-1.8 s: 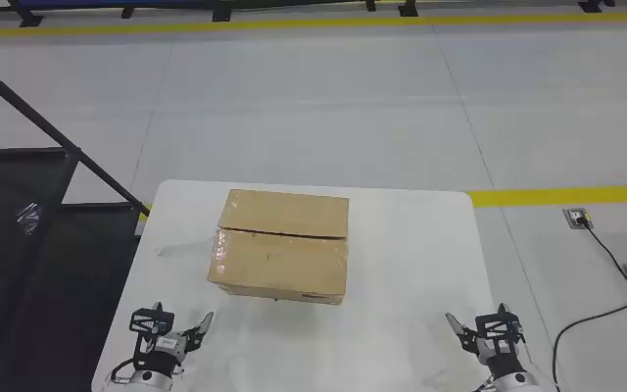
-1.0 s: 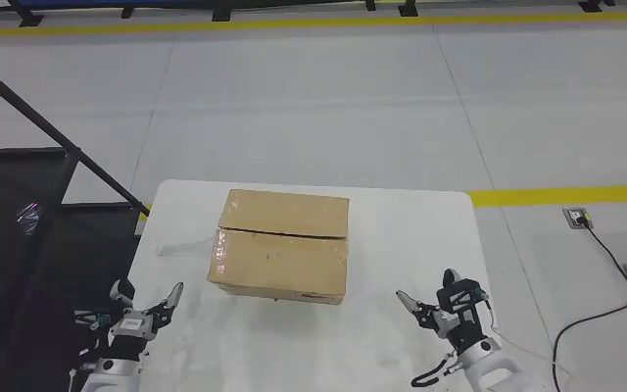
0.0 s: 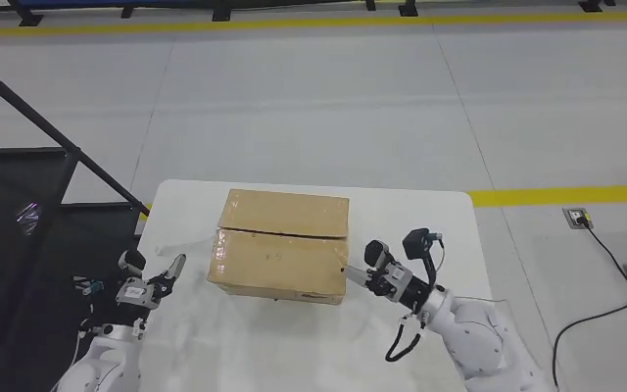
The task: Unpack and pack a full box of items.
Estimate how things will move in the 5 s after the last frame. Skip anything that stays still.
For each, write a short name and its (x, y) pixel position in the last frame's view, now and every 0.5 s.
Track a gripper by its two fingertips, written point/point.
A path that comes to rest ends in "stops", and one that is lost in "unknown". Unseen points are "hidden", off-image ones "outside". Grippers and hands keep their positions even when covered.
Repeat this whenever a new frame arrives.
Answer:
robot's left gripper: (128, 253)/(185, 257) (127, 248)/(181, 253) (134, 247)/(187, 252) (167, 266)/(214, 298) (181, 278)/(225, 312) (181, 278)/(225, 311) (185, 280)/(230, 314) (184, 284)/(229, 317) (182, 284)/(227, 316) (181, 283)/(225, 316) (137, 275)/(187, 303)
robot's right gripper: (342, 272)/(369, 247) (332, 253)/(348, 240) (347, 299)/(335, 263) (329, 383)/(328, 327) (344, 278)/(319, 275) (333, 259)/(315, 272) (323, 206)/(315, 240) (315, 159)/(324, 187) (316, 151)/(334, 175) (310, 154)/(324, 178) (259, 199)/(275, 223)

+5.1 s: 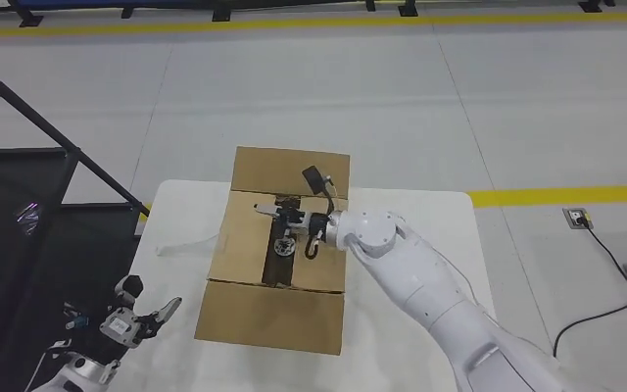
robot's left gripper: (130, 276)/(181, 301) (129, 278)/(182, 295) (142, 279)/(194, 302) (164, 255)/(220, 283) (146, 242)/(203, 257) (106, 253)/(164, 257) (125, 263)/(180, 266) (112, 255)/(170, 261) (143, 236)/(201, 264) (251, 237)/(291, 266) (255, 244)/(294, 265)
robot's right gripper: (257, 205)/(278, 228) (254, 213)/(275, 240) (249, 207)/(258, 239) (215, 204)/(228, 229) (214, 214)/(221, 233) (256, 219)/(251, 224) (328, 252)/(302, 239) (345, 247)/(316, 237) (372, 288)/(336, 254) (398, 318)/(368, 276) (394, 303)/(363, 270)

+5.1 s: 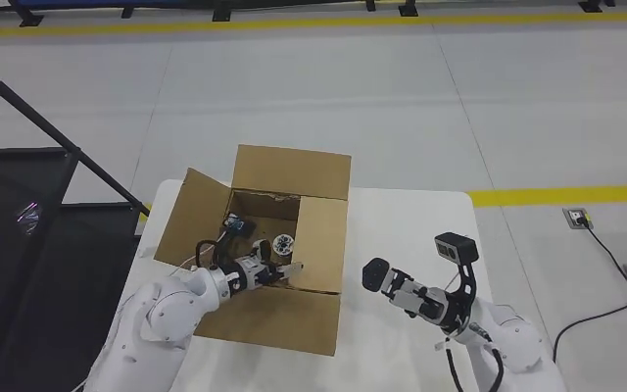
blue spray can: hidden hidden hidden hidden hidden hidden (311, 244) (311, 244) hidden hidden (296, 235)
robot's left gripper: (266, 247)/(303, 267) (299, 254)/(324, 261) (313, 241)/(339, 261) (347, 231)/(380, 252) (368, 245)/(404, 263) (356, 222)/(385, 240) (234, 226)/(245, 248) (186, 250)/(188, 270) (175, 243)/(172, 255) (169, 244)/(165, 255) (169, 244)/(165, 255)
robot's right gripper: (396, 299)/(364, 268) (421, 300)/(386, 272) (429, 298)/(391, 268) (523, 323)/(468, 273) (541, 321)/(487, 280) (477, 305)/(451, 261) (312, 277)/(345, 234) (273, 264)/(314, 226) (281, 262)/(321, 222) (290, 260)/(326, 227) (296, 242)/(307, 233)

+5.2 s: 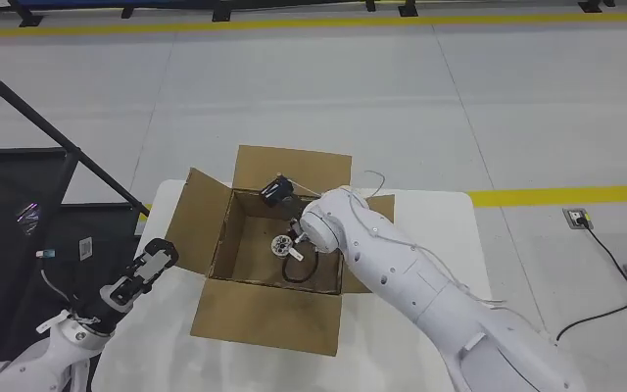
blue spray can: (296, 235) (378, 220) (446, 246) (446, 253) hidden (446, 253) stops
robot's left gripper: (169, 244)/(165, 255) (169, 244)/(165, 255) (169, 244)/(165, 255) (169, 244)/(165, 255) (160, 244)/(161, 251) (125, 252)/(113, 254) (128, 254)/(122, 255) (152, 270)/(168, 270) (179, 272)/(203, 278) (209, 273)/(234, 285) (216, 282)/(241, 301)
robot's right gripper: (292, 230)/(303, 220) (402, 201)/(421, 198) (442, 242)/(458, 245) (428, 246)/(466, 253) (373, 200)/(437, 189) (261, 250)/(301, 208) (257, 269)/(298, 235) (253, 258)/(298, 232) (257, 248)/(303, 225) (261, 249)/(307, 227) (263, 253)/(308, 230)

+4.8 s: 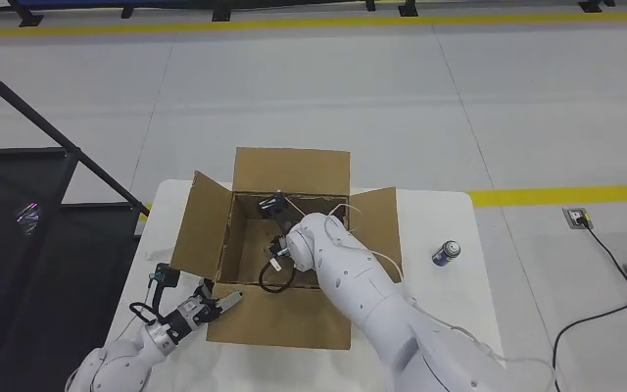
round metal part: hidden hidden hidden (278, 237) (301, 233) (324, 229) (352, 232) (399, 264) (439, 290) stops
robot's left gripper: (216, 279)/(241, 295) (198, 280)/(220, 296) (183, 279)/(201, 293) (177, 279)/(195, 292) (181, 274)/(201, 288) (181, 271)/(202, 286) (163, 262)/(181, 276) (146, 255)/(158, 268) stops
robot's right gripper: (262, 251)/(308, 229) (265, 258)/(308, 235) (276, 252)/(299, 240) (270, 244)/(288, 233) (257, 229)/(275, 217) (251, 220)/(270, 207) (365, 229)/(393, 223) (423, 285)/(448, 287) (427, 288)/(450, 292) (421, 285)/(472, 294) (405, 235)/(459, 231)

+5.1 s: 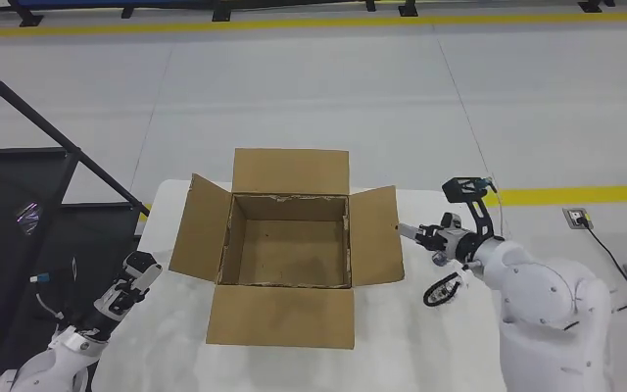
round metal part: (443, 292) (443, 292) (443, 292) (443, 292) (443, 292) (443, 292) (443, 292) (443, 292) (437, 287) (411, 261) (384, 235)
robot's right gripper: (394, 228)/(445, 223) (366, 218)/(395, 216) (363, 219)/(379, 221) (362, 228)/(369, 228) (371, 235)/(393, 233) (383, 241)/(416, 237) (409, 259)/(453, 242) (426, 296)/(473, 283) (426, 300)/(460, 290) (437, 291)/(454, 286) (441, 244)/(461, 238)

